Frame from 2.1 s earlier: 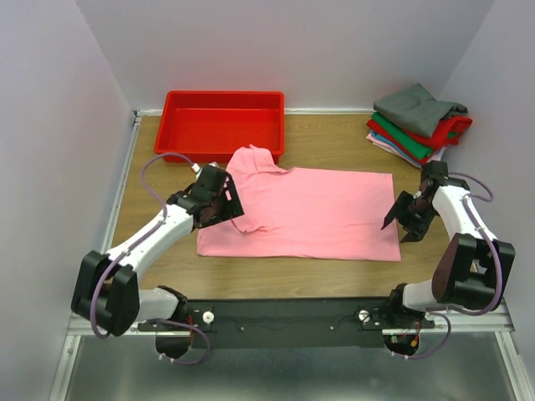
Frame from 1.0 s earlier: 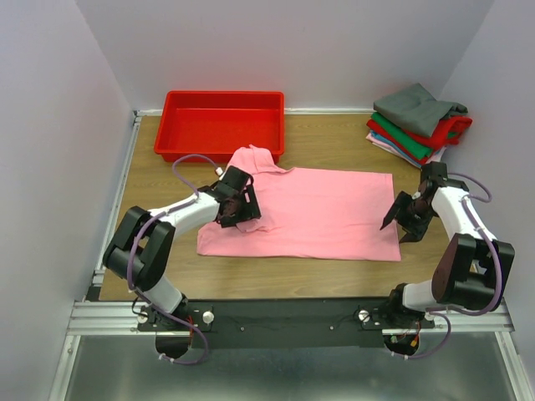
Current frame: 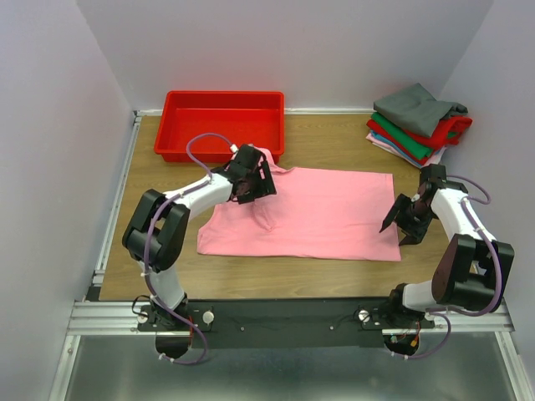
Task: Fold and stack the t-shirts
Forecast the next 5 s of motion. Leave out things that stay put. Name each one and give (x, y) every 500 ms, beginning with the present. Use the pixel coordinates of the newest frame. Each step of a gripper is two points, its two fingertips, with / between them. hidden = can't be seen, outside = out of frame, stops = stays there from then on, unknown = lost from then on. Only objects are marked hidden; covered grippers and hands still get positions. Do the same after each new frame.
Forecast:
pink t-shirt: (299, 211) (299, 211) (299, 211) (299, 211) (301, 215) (303, 227) (303, 234) stops
robot's left gripper: (255, 198)/(275, 192) (249, 191)/(270, 184) (242, 200)/(264, 194) (242, 208)/(263, 202) (241, 214)/(262, 208) (240, 233)/(261, 226) (240, 202)/(264, 196) (247, 183)/(269, 179) (236, 168)/(253, 163) (243, 163)/(256, 160) (249, 166)/(252, 165)
robot's right gripper: (382, 231)/(399, 243) (382, 231)/(399, 243) (381, 214)/(397, 225) (363, 213)/(380, 222) (368, 222)/(385, 232) (371, 238)/(390, 248) (375, 212)/(394, 222) (374, 208)/(392, 217) (374, 201)/(392, 210) (374, 197)/(391, 206) (380, 197)/(397, 206)

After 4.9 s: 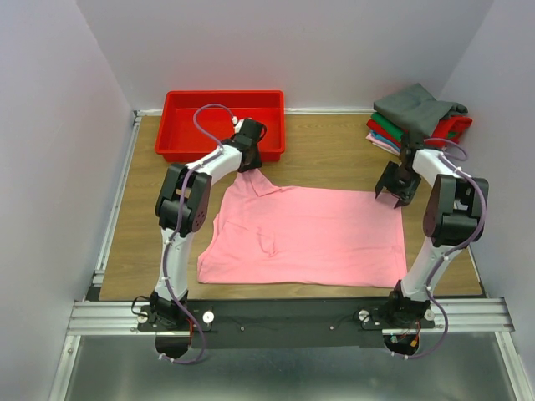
pink t-shirt: (303, 234) (303, 234) (303, 233) (303, 218) (304, 212) (303, 216) (302, 221) stops
robot's left gripper: (247, 166)/(253, 165) (249, 166)/(249, 166) (249, 155)/(249, 155) (243, 140)/(243, 140) (239, 154)/(239, 154) (235, 170)/(235, 170) (231, 185)/(231, 185) (221, 216)/(237, 206) (220, 187)/(240, 179) (227, 176)/(243, 171) (231, 182)/(242, 178)
robot's right gripper: (377, 197)/(394, 206) (391, 192)/(407, 201) (393, 196)/(399, 200) (394, 186)/(394, 186) (394, 179)/(394, 179) (401, 191)/(401, 191) (406, 199)/(406, 199) (404, 211)/(407, 212) (402, 194)/(414, 201) (393, 193)/(403, 199) (391, 196)/(400, 202)

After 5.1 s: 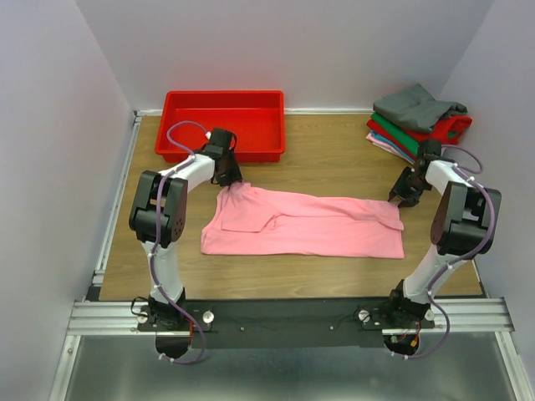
pink t-shirt: (301, 224) (301, 223) (300, 218) (301, 212) stops
robot's left gripper: (233, 182)/(240, 180) (227, 186)/(227, 186) (218, 187)/(218, 187) (214, 174)/(220, 172) (224, 180)/(242, 176) (263, 209)/(276, 209) (266, 217)/(278, 218) (260, 210)/(273, 211) (260, 204)/(269, 204) (257, 210)/(263, 211) (259, 211)/(259, 211)
robot's right gripper: (390, 200)/(398, 206) (393, 204)/(393, 204) (394, 201)/(394, 201) (391, 186)/(396, 190) (391, 185)/(403, 193) (389, 192)/(400, 200) stops

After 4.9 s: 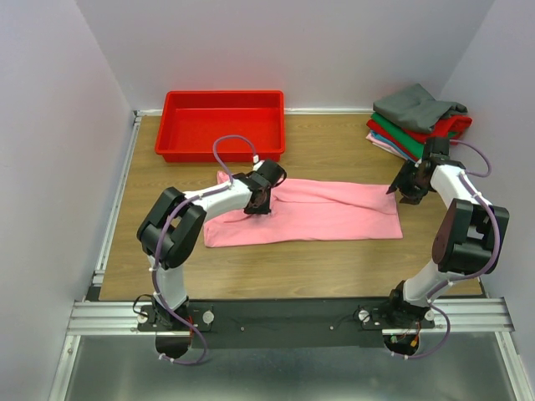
robot's left gripper: (257, 211)/(261, 211) (259, 210)/(259, 210) (263, 208)/(263, 208) (261, 207)/(265, 207) (258, 211)/(261, 211) (260, 211)/(260, 211) (261, 211)/(261, 211) (264, 216)/(264, 216) (263, 217)/(263, 217) (264, 218)/(264, 218) (272, 227)/(272, 227)
robot's right gripper: (388, 193)/(400, 201) (389, 197)/(401, 205) (389, 200)/(402, 208) stops

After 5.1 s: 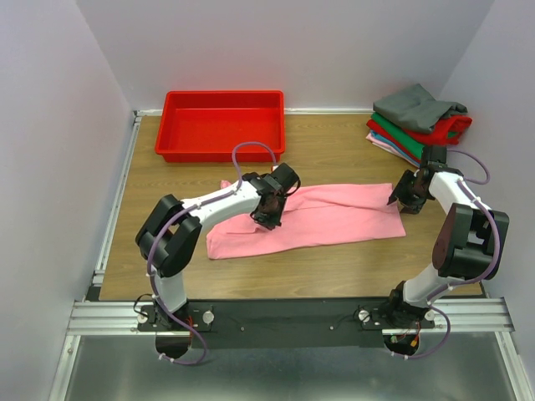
robot's left gripper: (271, 228)/(271, 228) (270, 232)/(270, 232) (267, 235)/(270, 235) (255, 209)/(268, 211) (238, 207)/(250, 206) (234, 201)/(245, 199) (230, 197)/(241, 195) (227, 196)/(241, 195) (238, 189)/(255, 187) (244, 209)/(260, 207) (256, 203)/(271, 202)
robot's right gripper: (389, 203)/(400, 211) (390, 207)/(399, 212) (389, 210)/(396, 214) (391, 205)/(396, 208) (393, 208)/(393, 208) (397, 207)/(397, 207) (402, 209)/(402, 209) (396, 207)/(410, 214) (368, 180)/(383, 187) (352, 200)/(366, 206) (345, 225)/(359, 232)

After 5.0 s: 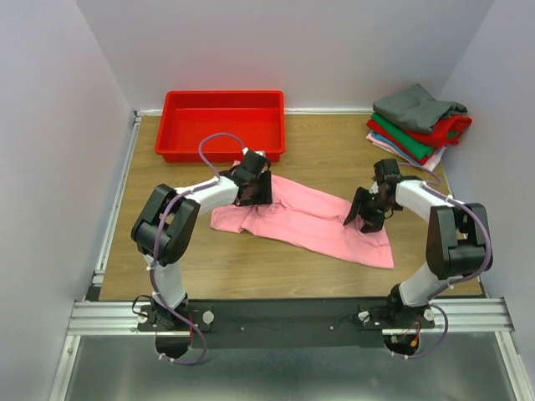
pink t-shirt: (302, 215) (315, 223) (327, 226) (334, 226) (330, 219) (329, 218) (331, 218) (333, 215) (334, 208) (328, 200) (328, 200)
robot's left gripper: (256, 203)/(271, 202) (278, 199)/(293, 202) (301, 189)/(315, 195) (312, 176)/(325, 182) (303, 166)/(321, 172) (299, 167)/(318, 171) (300, 176)/(318, 180) (312, 171)/(329, 177) (308, 160)/(325, 163) (312, 152)/(328, 156) (314, 181)/(335, 191)
robot's right gripper: (345, 225)/(359, 232) (341, 251)/(356, 260) (339, 256)/(355, 265) (338, 256)/(354, 265) (333, 245)/(348, 254) (334, 222)/(352, 229) (335, 238)/(352, 243) (332, 241)/(349, 248) (327, 233)/(344, 241) (327, 221)/(344, 228) (349, 248)/(368, 257)

